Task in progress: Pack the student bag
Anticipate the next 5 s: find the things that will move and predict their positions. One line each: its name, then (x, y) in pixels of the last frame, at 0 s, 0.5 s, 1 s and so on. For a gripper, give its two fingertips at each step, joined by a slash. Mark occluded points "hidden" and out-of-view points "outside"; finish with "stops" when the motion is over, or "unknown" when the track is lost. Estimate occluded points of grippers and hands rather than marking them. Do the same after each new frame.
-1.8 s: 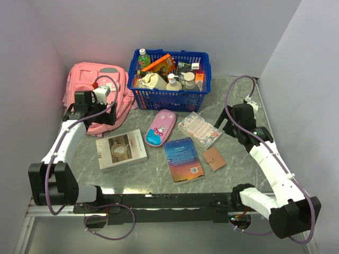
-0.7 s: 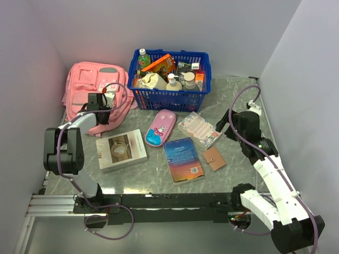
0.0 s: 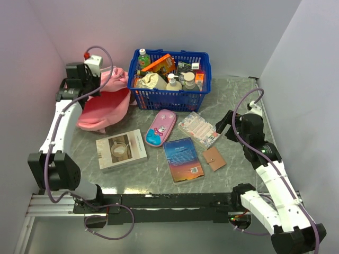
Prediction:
pink backpack: (102, 99) (102, 112) (109, 130) (120, 147) (120, 147) (120, 149) (119, 151) (119, 152) (119, 152) (118, 151) (117, 150)
robot's left gripper: (99, 88)/(99, 88) (80, 61)/(80, 61) (127, 115)/(127, 115) (131, 117)/(139, 129) (101, 111)/(114, 114) (110, 108)/(121, 111) (116, 117)/(123, 121) (119, 129)/(124, 135) (128, 135)/(132, 140) (129, 136)/(132, 141) (130, 139)/(132, 141)
robot's right gripper: (217, 124)/(232, 130) (216, 125)/(230, 131) (215, 126)/(229, 131) (202, 127)/(217, 130) (157, 139)/(171, 135) (150, 149)/(156, 147) (149, 174)/(151, 172) (155, 150)/(161, 142) (150, 161)/(152, 149) (147, 163)/(147, 151) (144, 160)/(144, 148)

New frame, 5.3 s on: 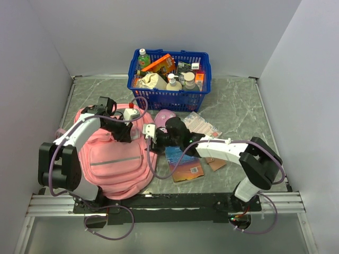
robot's left gripper: (131, 140)/(131, 141) (130, 141)/(131, 141) (125, 143)/(128, 147) (124, 139)/(128, 144) (126, 143)/(126, 143) (127, 143)/(127, 143) (127, 143)/(127, 143) (129, 144)/(129, 144) (129, 143)/(129, 143) stops
robot's right gripper: (144, 150)/(145, 139) (139, 152)/(140, 143) (139, 154)/(139, 144) (143, 158)/(143, 147) (143, 160)/(141, 149) (143, 160)/(141, 149) (143, 161)/(142, 152) (150, 169)/(149, 160) (150, 159)/(150, 153) (147, 166)/(148, 158) (147, 162)/(150, 155)

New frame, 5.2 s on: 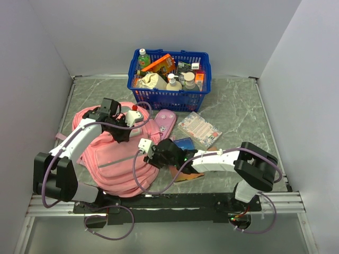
pink backpack: (119, 149) (119, 149) (119, 149) (119, 149) (121, 148) (121, 148) (120, 149) (117, 150) (114, 146) (114, 141) (115, 140)
robot's left gripper: (129, 140)/(129, 140) (129, 140)/(129, 140) (130, 141)/(130, 141) (129, 140)/(129, 140) (131, 137)/(131, 137) (130, 135)/(130, 135) (130, 128)/(130, 128) (115, 128)/(116, 129) (110, 137)/(110, 138) (115, 144)/(116, 145) (115, 129)/(118, 132)
robot's right gripper: (148, 160)/(150, 154) (151, 158)/(156, 149) (151, 160)/(153, 155) (153, 158)/(153, 158) (154, 163)/(154, 163) (145, 169)/(145, 169) (128, 176)/(128, 176) (133, 172)/(133, 172) (136, 169)/(136, 169) (143, 150)/(143, 150) (142, 153)/(142, 153)

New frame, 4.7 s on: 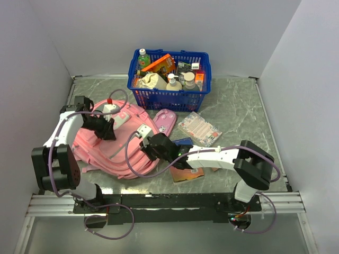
brown leather wallet: (214, 159) (214, 159) (214, 159) (214, 159) (214, 159) (214, 159) (214, 159) (214, 159) (212, 160) (207, 162) (204, 162)
robot's left gripper: (115, 138)/(116, 139) (115, 132)/(120, 137) (118, 135)/(118, 135) (120, 136)/(120, 136) (120, 134)/(120, 134) (121, 133)/(121, 133) (115, 128)/(117, 129) (112, 127)/(115, 128) (111, 126)/(114, 127) stops
robot's right gripper: (143, 150)/(143, 150) (142, 153)/(142, 153) (142, 155)/(142, 155) (135, 164)/(135, 164) (125, 172)/(125, 172) (111, 171)/(112, 169) (152, 145)/(166, 137) (215, 143)/(230, 150) (211, 152)/(224, 161) (205, 155)/(213, 162) (204, 152)/(210, 158)

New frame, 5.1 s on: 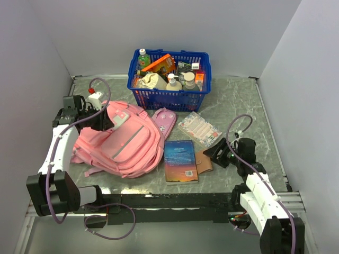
pink backpack: (118, 139) (117, 139) (116, 139) (115, 139) (113, 137) (109, 134) (109, 134) (111, 137) (110, 137) (111, 138) (113, 140)
brown leather wallet: (203, 162) (204, 161) (207, 151) (207, 146) (204, 146) (197, 142) (168, 125) (147, 138) (144, 145) (149, 152) (146, 152)
robot's left gripper: (111, 124)/(114, 125) (111, 124)/(115, 124) (130, 122)/(135, 126) (138, 138)/(143, 144) (135, 141)/(141, 147) (133, 135)/(133, 135) (131, 134)/(131, 134) (131, 138)/(131, 138) (127, 136)/(127, 136) stops
robot's right gripper: (203, 152)/(209, 158) (199, 160)/(204, 164) (203, 156)/(204, 157) (204, 148)/(205, 148) (201, 148)/(202, 148) (196, 147)/(197, 147) (170, 129)/(171, 129) (144, 140)/(145, 140) (144, 149)/(145, 149) (147, 156)/(148, 156) (143, 153)/(144, 153)

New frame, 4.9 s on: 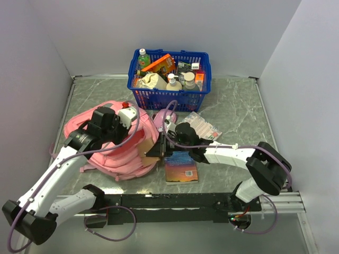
pink backpack: (112, 140) (113, 140) (115, 140) (116, 141) (117, 142) (118, 142) (119, 142) stops
brown leather wallet: (148, 152) (140, 150) (135, 147) (132, 145) (131, 144) hidden hidden (137, 144) hidden hidden hidden
robot's left gripper: (128, 135)/(128, 135) (128, 134)/(128, 134) (132, 136)/(132, 136) (129, 132)/(129, 132) (132, 135)/(132, 135) (133, 135)/(133, 135) (133, 134)/(133, 134) (138, 137)/(138, 137) (139, 130)/(142, 132) (109, 125)/(112, 127) (101, 125)/(104, 128)
robot's right gripper: (147, 155)/(147, 155) (140, 154)/(141, 154) (131, 143)/(132, 143) (123, 139)/(133, 143) (141, 146)/(142, 145) (137, 147)/(137, 147) (127, 141)/(127, 141) (149, 150)/(157, 144) (138, 168)/(146, 159) (112, 169)/(124, 157) (112, 174)/(126, 163)

